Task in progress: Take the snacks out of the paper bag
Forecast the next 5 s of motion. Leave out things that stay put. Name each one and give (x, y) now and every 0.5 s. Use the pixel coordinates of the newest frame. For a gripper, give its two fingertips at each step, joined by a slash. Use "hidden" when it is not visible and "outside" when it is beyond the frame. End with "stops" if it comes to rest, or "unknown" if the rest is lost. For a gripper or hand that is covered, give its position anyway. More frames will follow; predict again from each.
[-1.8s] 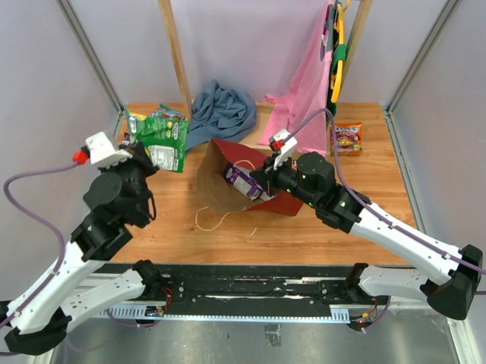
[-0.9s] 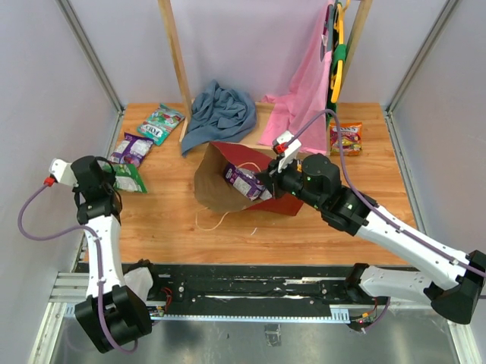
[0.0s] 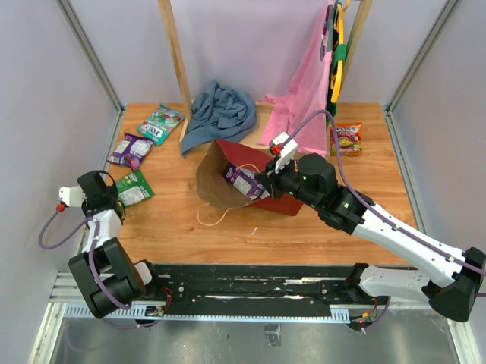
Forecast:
purple candy packet: (242, 181) (242, 181) (242, 181) (242, 181) (242, 181) (242, 182) (242, 184) (242, 185) (242, 189) stops
red paper bag: (248, 178) (248, 178) (248, 178) (248, 178) (248, 178) (248, 179) (248, 180) (248, 181) (245, 187) (243, 195) (245, 192)
robot's left gripper: (108, 192)/(108, 189) (114, 185)/(114, 185) (122, 186)/(122, 186) (106, 172)/(106, 172) (110, 199)/(110, 199) (105, 185)/(105, 184) (139, 157)/(150, 147) (176, 144)/(192, 148) (184, 149)/(202, 152) (195, 175)/(200, 181) (208, 204)/(209, 206)
robot's right gripper: (255, 176)/(256, 175) (252, 179)/(252, 179) (252, 179)/(252, 179) (249, 179)/(250, 179) (250, 181)/(251, 180) (246, 181)/(247, 180) (245, 181)/(245, 181) (241, 187)/(241, 187) (241, 194)/(241, 193) (239, 184)/(240, 184) (234, 181)/(235, 180)

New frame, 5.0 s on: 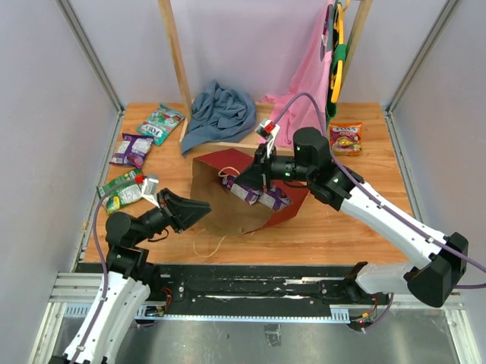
purple candy packet: (241, 190) (241, 187) (241, 186) (242, 184) (243, 183) (244, 183) hidden hidden (235, 177) (220, 172) (198, 165)
red paper bag: (245, 192) (247, 190) (248, 188) (247, 188) (246, 188) (246, 187) (247, 186) (248, 184) (248, 183) (249, 181) (249, 179)
robot's left gripper: (209, 204)/(210, 207) (236, 205)/(237, 205) (254, 199)/(256, 199) (246, 200)/(248, 200) (260, 190)/(262, 189) (255, 200)/(270, 184) (247, 191)/(263, 175) (251, 180)/(255, 177) (240, 178)/(240, 178) (225, 173)/(225, 173) (197, 172)/(197, 172)
robot's right gripper: (234, 180)/(234, 180) (233, 175)/(233, 175) (237, 170)/(237, 169) (247, 170)/(247, 169) (252, 172)/(252, 171) (253, 172)/(254, 172) (254, 173)/(255, 173) (253, 174)/(253, 174) (252, 174)/(253, 174) stops

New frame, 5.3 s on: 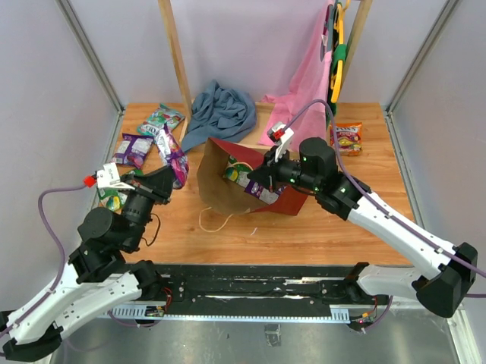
purple candy packet: (172, 156) (155, 124) (153, 125) (166, 146) (173, 160) (174, 166) (171, 172) (169, 174) stops
robot's left gripper: (174, 164)/(175, 164) (162, 126)/(162, 126) (148, 135)/(148, 135) (163, 152)/(163, 152) (169, 167)/(169, 166) (159, 163)/(158, 148) (141, 156)/(151, 143) (161, 171)/(161, 171) (159, 177)/(159, 177) (155, 159)/(155, 159) (160, 178)/(160, 178)

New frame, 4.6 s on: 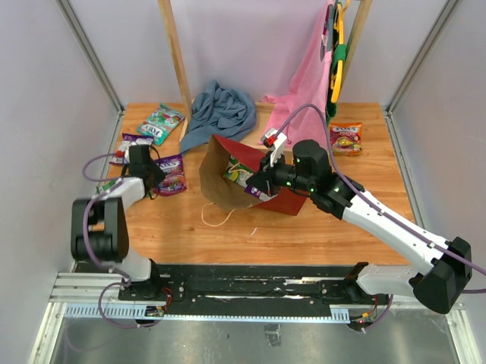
red paper bag: (251, 175) (251, 175) (250, 175) (252, 174) (266, 162) (271, 161) stops
robot's left gripper: (162, 176)/(162, 176) (156, 175)/(156, 175) (155, 193)/(155, 193) (142, 187)/(142, 187) (145, 189)/(145, 189) (149, 187)/(149, 187) (149, 188)/(149, 188) (151, 187)/(151, 186) (149, 185)/(149, 185) (140, 183)/(140, 183) (138, 181)/(138, 181)
robot's right gripper: (246, 181)/(246, 181) (247, 181)/(247, 180) (247, 181)/(248, 180) (246, 184)/(251, 177) (237, 186)/(254, 164) (189, 151)/(191, 148) (166, 178)/(166, 177) (177, 186)/(177, 185) (186, 189)/(186, 189) (155, 187)/(169, 172) (162, 194)/(174, 181)

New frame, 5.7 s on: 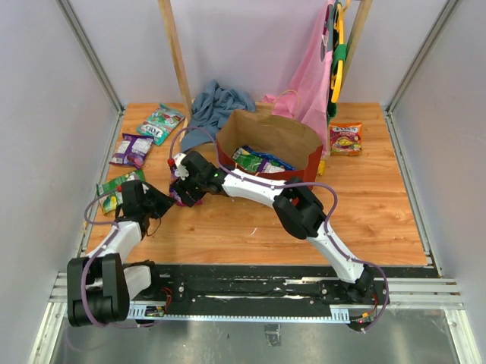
robot's left gripper: (172, 203)/(175, 200) (173, 191)/(173, 191) (168, 197)/(168, 197) (159, 201)/(160, 200) (166, 206)/(171, 202) (168, 201)/(172, 196) (171, 198)/(172, 198) (165, 209)/(165, 209) (163, 202)/(167, 197) (185, 186)/(185, 186) (210, 181)/(211, 181)
robot's right gripper: (185, 203)/(195, 191) (185, 203)/(196, 192) (186, 203)/(197, 192) (186, 203)/(197, 192) (186, 203)/(197, 192) (186, 203)/(197, 192) (186, 203)/(197, 192) (189, 198)/(202, 190) (194, 195)/(209, 186) (204, 139)/(224, 125) (220, 151)/(238, 137)

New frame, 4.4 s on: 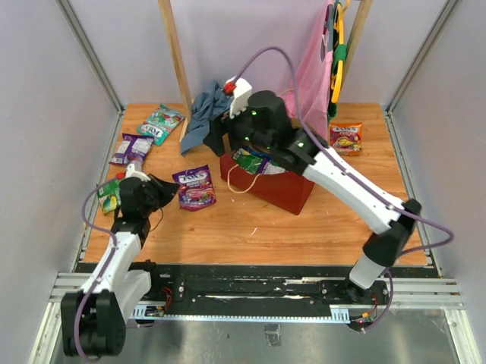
purple candy packet: (194, 188) (194, 188) (187, 192) (180, 196) (180, 196) (181, 187) (176, 175) (169, 169) stops
robot's left gripper: (179, 185)/(179, 185) (209, 180)/(209, 180) (201, 179)/(201, 178) (176, 174)/(192, 164) (164, 206)/(187, 196) (167, 198)/(189, 189) (167, 186)/(188, 175) (154, 180)/(174, 167) (158, 145)/(182, 133) (196, 108)/(222, 108) (208, 105)/(233, 110)
robot's right gripper: (204, 141)/(223, 128) (216, 151)/(233, 138) (241, 146)/(260, 133) (243, 152)/(262, 140) (243, 157)/(261, 144) (245, 160)/(263, 146) (246, 162)/(264, 148) (246, 163)/(264, 149) (264, 153)/(287, 141) (299, 143)/(327, 143) (308, 141)/(337, 140)

